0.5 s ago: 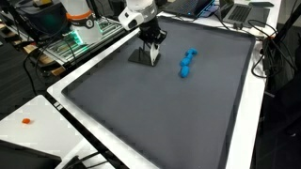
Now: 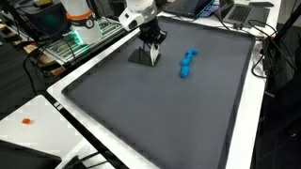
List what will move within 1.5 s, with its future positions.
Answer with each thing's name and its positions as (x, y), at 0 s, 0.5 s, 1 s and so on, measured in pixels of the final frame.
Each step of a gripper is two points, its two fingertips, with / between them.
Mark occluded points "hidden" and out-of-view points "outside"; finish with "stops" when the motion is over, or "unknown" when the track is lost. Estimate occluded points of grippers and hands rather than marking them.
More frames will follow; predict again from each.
gripper: (155, 48)/(156, 48) (149, 48)/(159, 48) (138, 37)/(158, 37) (144, 16)/(167, 11)

